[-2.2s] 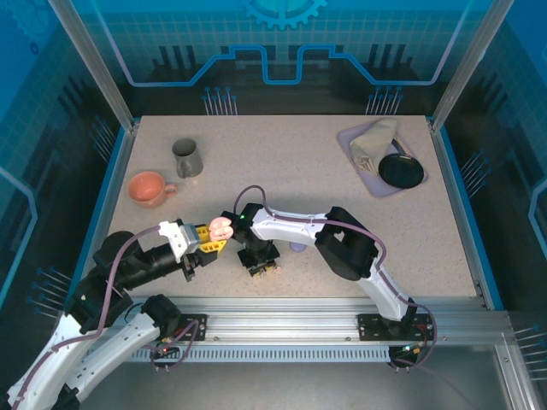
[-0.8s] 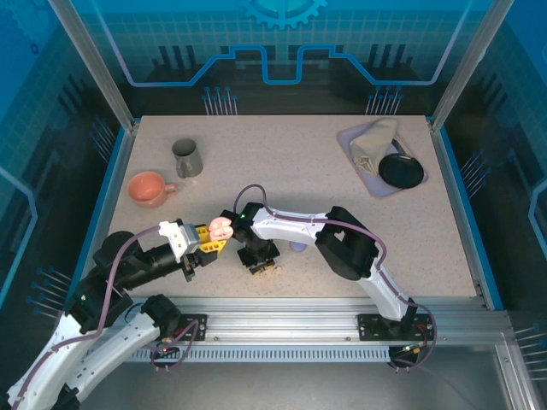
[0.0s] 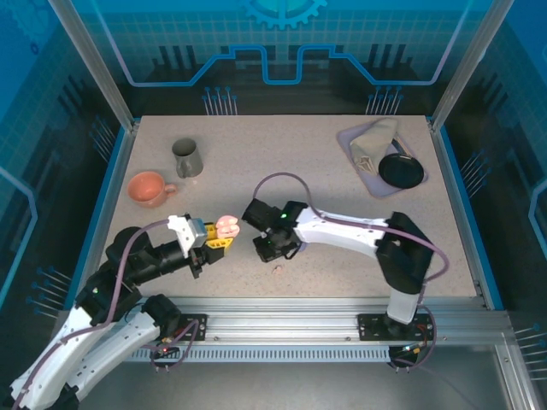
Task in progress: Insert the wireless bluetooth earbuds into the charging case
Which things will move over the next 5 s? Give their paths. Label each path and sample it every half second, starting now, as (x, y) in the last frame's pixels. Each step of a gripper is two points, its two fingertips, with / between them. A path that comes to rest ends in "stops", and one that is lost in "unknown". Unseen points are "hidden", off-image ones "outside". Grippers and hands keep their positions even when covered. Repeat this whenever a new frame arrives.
pink charging case: (227, 226) (248, 225) (257, 228) (259, 229) (259, 229) (259, 230) (261, 230) (260, 230) (252, 226) (247, 228) (242, 230)
pink earbud: hidden (291, 227) (276, 236) (265, 233) (257, 231) (255, 232) (255, 233) (256, 233) (248, 230) (243, 232) (238, 233)
robot's left gripper: (229, 231)/(232, 237) (248, 231)/(251, 236) (258, 234)/(260, 239) (260, 236)/(261, 242) (261, 235)/(263, 241) (261, 235)/(263, 241) (263, 236)/(264, 241) (263, 235)/(265, 241) (253, 231)/(255, 237) (244, 233)/(246, 239) (242, 235)/(244, 241)
robot's right gripper: (266, 255)/(272, 253) (293, 221)/(298, 218) (278, 231)/(281, 225) (263, 225)/(266, 218) (262, 230)/(264, 223) (259, 233)/(261, 225) (257, 238)/(259, 226) (264, 225)/(274, 203) (296, 221)/(313, 212) (284, 255)/(302, 257) (271, 262)/(286, 266)

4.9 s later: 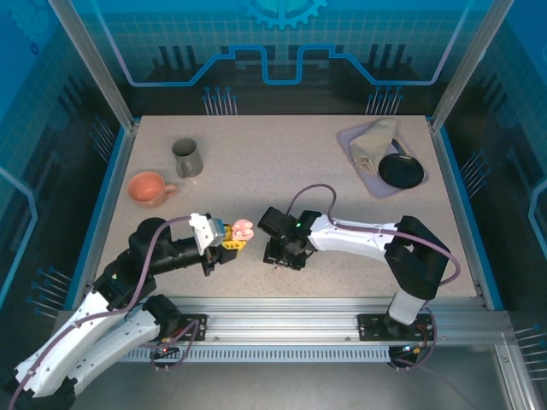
pink earbud: (277, 269) (277, 269) (277, 269) (277, 269) (277, 269) (278, 270) (278, 271) (284, 267) (289, 264) stops
robot's right gripper: (271, 261)/(287, 265) (267, 263)/(282, 267) (269, 265)/(284, 269) (271, 266)/(285, 271) (274, 267)/(285, 271) (277, 268)/(285, 270) (278, 268)/(284, 270) (277, 262)/(284, 263) (284, 261)/(291, 262) (284, 263)/(293, 264) (280, 259)/(293, 258)

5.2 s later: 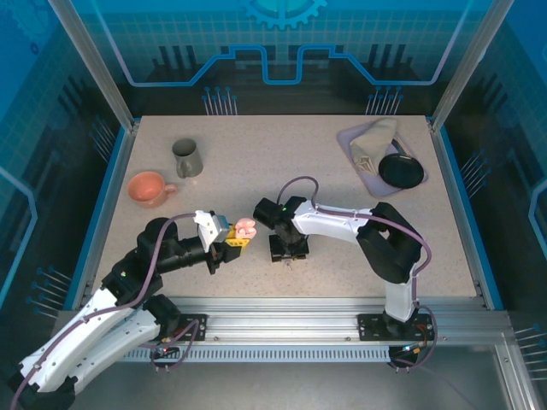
pink charging case: (245, 228) (245, 228) (245, 228) (244, 228) (244, 228) (244, 228) (244, 228) (247, 226) (254, 221) (259, 218) (263, 214)
pink earbud: (241, 231) (241, 231) (240, 231) (240, 231) (240, 231) (240, 231) (240, 231) (243, 229) (249, 224) (255, 219) (259, 216)
robot's left gripper: (245, 234)/(248, 240) (245, 234)/(248, 240) (245, 234)/(248, 239) (245, 234)/(248, 239) (245, 233)/(247, 239) (245, 233)/(247, 239) (245, 233)/(247, 239) (245, 233)/(248, 239) (252, 229)/(255, 234) (263, 221)/(266, 226) (269, 217)/(272, 222)
robot's right gripper: (280, 260)/(294, 258) (281, 265)/(294, 265) (278, 269)/(290, 268) (282, 263)/(295, 261) (282, 262)/(294, 261) (283, 264)/(292, 262) (283, 264)/(290, 263) (286, 264)/(292, 263) (296, 236)/(302, 236) (303, 202)/(308, 200) (280, 200)/(285, 198)

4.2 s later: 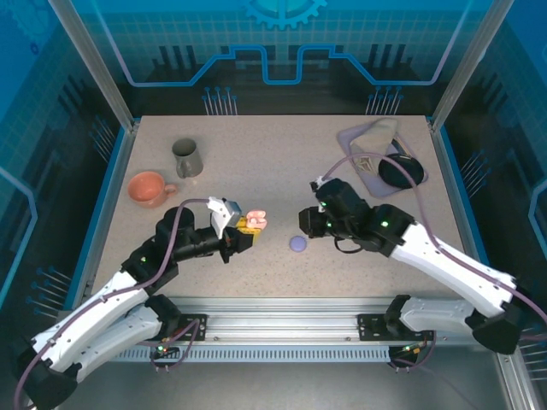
pink charging case: (256, 220) (261, 216) (265, 213) (268, 211) (268, 211) stops
pink earbud: (252, 221) (257, 218) (261, 215) (264, 213) (264, 213) (264, 214) (264, 213) (265, 213) (265, 213) hidden hidden
robot's left gripper: (256, 226)/(259, 230) (268, 220)/(270, 224) (270, 217)/(272, 222) stops
robot's right gripper: (302, 218)/(308, 218) (294, 198)/(299, 196) (276, 203)/(280, 200) (274, 203)/(279, 201) (271, 206)/(276, 204) (271, 210)/(278, 207) (277, 206)/(291, 201) (282, 206)/(301, 193) (264, 221)/(277, 209) (265, 217)/(275, 206) (273, 216)/(283, 203)

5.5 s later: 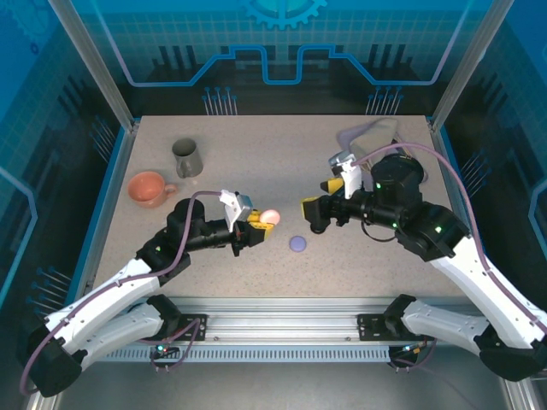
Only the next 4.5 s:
pink charging case: (270, 218) (274, 233) (270, 239) hidden hidden (273, 239) stops
robot's left gripper: (270, 221)/(272, 226) (273, 239)/(275, 241) (269, 247)/(272, 247) (273, 247)/(277, 246) (266, 247)/(279, 245) (237, 213)/(261, 211) (181, 193)/(211, 189) (173, 199)/(202, 198) (182, 191)/(209, 192) (181, 191)/(209, 192)
robot's right gripper: (302, 202)/(322, 186) (318, 194)/(345, 182) (322, 195)/(350, 185) (326, 198)/(354, 189) (334, 197)/(365, 190) (363, 189)/(397, 188) (367, 205)/(397, 205) (358, 192)/(386, 190) (353, 194)/(381, 189) (352, 194)/(380, 189)

